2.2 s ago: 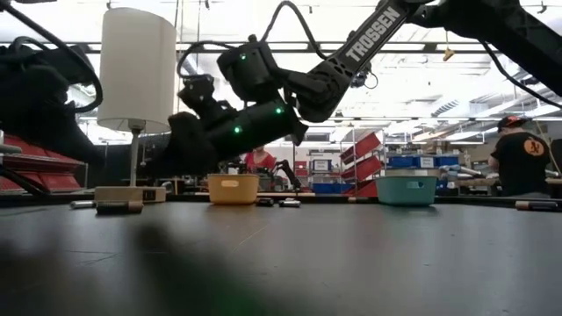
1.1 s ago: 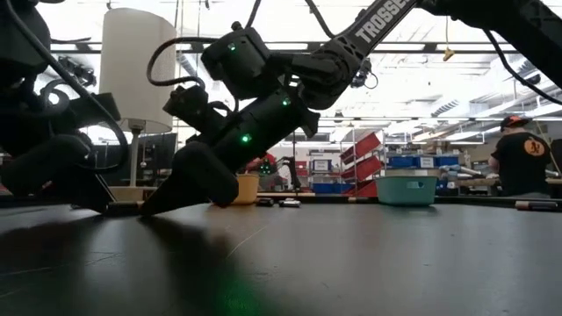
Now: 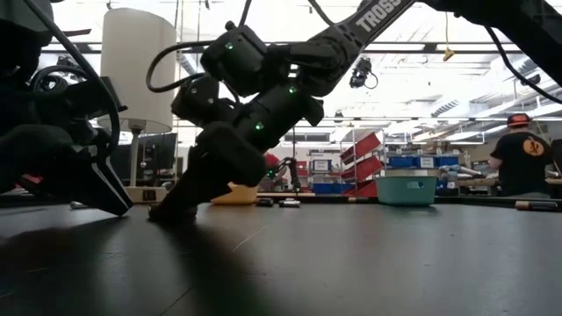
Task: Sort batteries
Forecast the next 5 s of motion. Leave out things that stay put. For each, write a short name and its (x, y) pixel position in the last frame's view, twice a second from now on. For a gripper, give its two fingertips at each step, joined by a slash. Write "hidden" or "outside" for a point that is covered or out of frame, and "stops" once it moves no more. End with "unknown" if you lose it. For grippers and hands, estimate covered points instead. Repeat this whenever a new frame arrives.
black and copper battery: (169, 213) (187, 202) (221, 172) (301, 133) (360, 146) (399, 160) hidden hidden hidden hidden hidden
left gripper: (120, 215)/(133, 205) (125, 207)/(137, 198) (138, 188)/(148, 178) (145, 183)/(155, 171) (146, 182)/(156, 171) (148, 182)/(156, 171) (149, 180)/(158, 170) (151, 179)/(159, 169) (153, 177)/(162, 165) stops
right gripper: (158, 221)/(151, 212) (173, 207)/(167, 201) (210, 175)/(205, 171) (292, 138)/(287, 134) (355, 150)/(354, 147) (396, 161)/(402, 161) (444, 159)/(450, 157) (493, 157)/(498, 154) (521, 176)/(521, 173) (534, 186)/(528, 184) (532, 190)/(524, 187)

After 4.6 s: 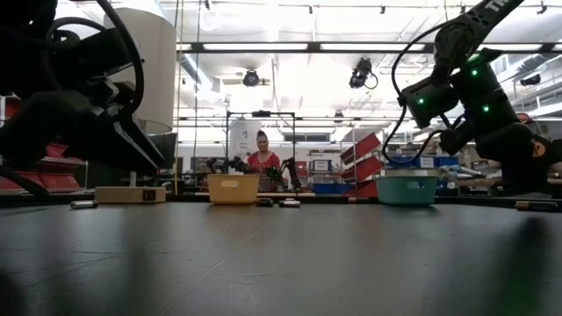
black and copper battery: (537, 205) (537, 205) (537, 206) (540, 207) (541, 207) (537, 205) (516, 193) (496, 182) (428, 165) hidden hidden
left gripper: (155, 175)/(165, 163) (155, 175)/(165, 163) (155, 175)/(165, 163) (155, 175)/(164, 164) (153, 177)/(162, 166) (152, 179)/(162, 167) (152, 179)/(162, 167) (152, 179)/(162, 167) (152, 179)/(162, 167) (164, 161)/(171, 149) (182, 146)/(186, 136)
right gripper: (534, 187)/(527, 184) (531, 190)/(523, 187) (532, 198)/(522, 194) (536, 210)/(525, 205) (537, 211)/(526, 207) (532, 209)/(522, 206) (512, 197)/(504, 194) (492, 185)/(486, 182) (426, 166)/(421, 164) (376, 149)/(376, 147) (337, 165)/(341, 162)

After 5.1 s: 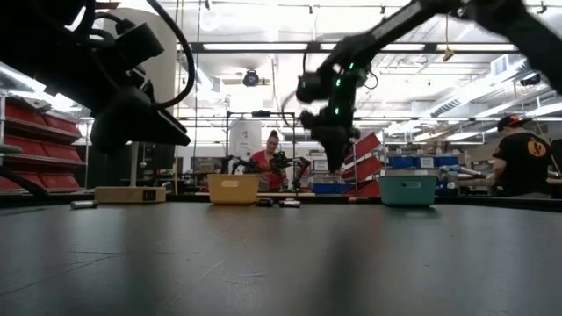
black and copper battery: (359, 200) (359, 200) (361, 201) (363, 201) (361, 201) (355, 197) (354, 168) (378, 152) hidden hidden hidden
left gripper: (186, 146)/(189, 135) (188, 145)/(190, 135) (187, 146)/(189, 136) (186, 149)/(188, 138) (185, 152)/(187, 140) (184, 153)/(187, 141) (181, 158)/(185, 147) (175, 166)/(180, 155) (176, 166)/(181, 154) (178, 163)/(183, 152) (180, 161)/(184, 149)
right gripper: (331, 173)/(335, 170) (343, 196)/(347, 193) (351, 201)/(355, 198) (356, 204)/(359, 201) (353, 204)/(356, 201) (346, 200)/(349, 197) (346, 171)/(349, 168) (369, 154)/(373, 151) (353, 159)/(356, 156) (325, 168)/(329, 166) (298, 178)/(301, 176)

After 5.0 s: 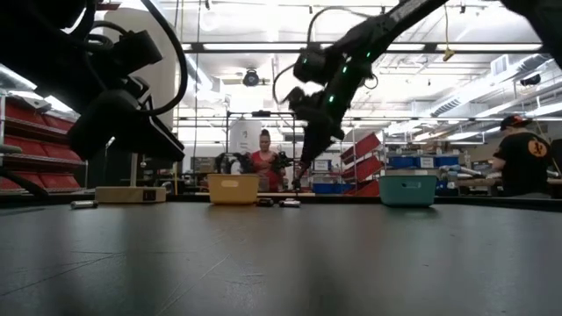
left gripper: (180, 161)/(184, 149) (180, 161)/(184, 149) (180, 161)/(184, 149) (180, 161)/(184, 149) (180, 161)/(184, 149) (185, 158)/(189, 149) (190, 156)/(195, 148) (195, 154)/(200, 148) stops
right gripper: (298, 178)/(301, 176) (287, 190)/(293, 187) (285, 199)/(291, 196) (289, 198)/(294, 196) (293, 194)/(298, 191) (294, 184)/(299, 182) (294, 172)/(300, 172) (292, 163)/(300, 164) (285, 168)/(292, 169) (278, 184)/(285, 183) (273, 203)/(277, 200)

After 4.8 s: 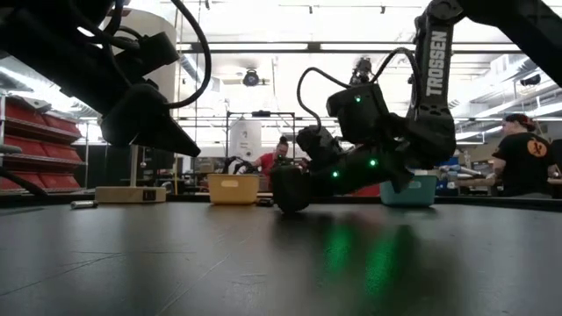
black and copper battery: hidden hidden hidden (296, 203) (296, 203) (296, 203) (291, 202) (283, 202) stops
left gripper: (196, 157)/(201, 151) (195, 158)/(200, 152) (194, 159)/(199, 153) (194, 159)/(199, 153) (194, 159)/(199, 153) (194, 159)/(199, 153) (193, 160)/(198, 154) (193, 159)/(199, 153) (199, 154)/(205, 147) (203, 149)/(213, 140) (207, 149)/(214, 142)
right gripper: (274, 203)/(280, 200) (273, 204)/(273, 199) (276, 202)/(272, 195) (296, 191)/(292, 186) (298, 197)/(293, 190) (299, 206)/(297, 201) (303, 205)/(301, 199) (302, 192)/(299, 187) (285, 176)/(282, 171) (290, 185)/(286, 180) (284, 184)/(279, 180)

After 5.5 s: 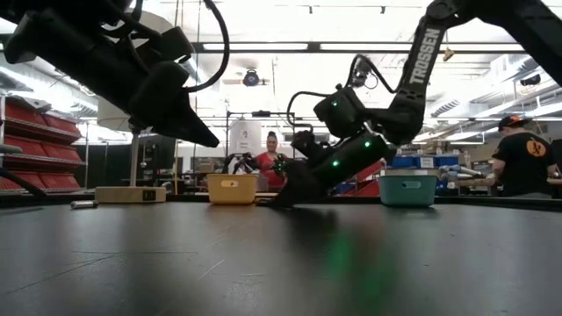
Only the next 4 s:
silver and black battery: (280, 204) (278, 201) (276, 198) (257, 176) (227, 140) hidden hidden hidden hidden
left gripper: (214, 148)/(220, 142) (213, 150)/(218, 144) (212, 151)/(217, 145) (205, 164)/(211, 157) (194, 183)/(201, 175) (163, 166)/(170, 158) (132, 148)/(140, 142) (84, 169)/(92, 162) (65, 180)/(73, 174)
right gripper: (270, 207)/(265, 204) (270, 204)/(265, 200) (269, 200)/(265, 196) (251, 177)/(247, 174) (221, 142)/(217, 140) (222, 137)/(215, 133) (224, 132)/(214, 127) (212, 105)/(205, 100) (217, 84)/(212, 76)

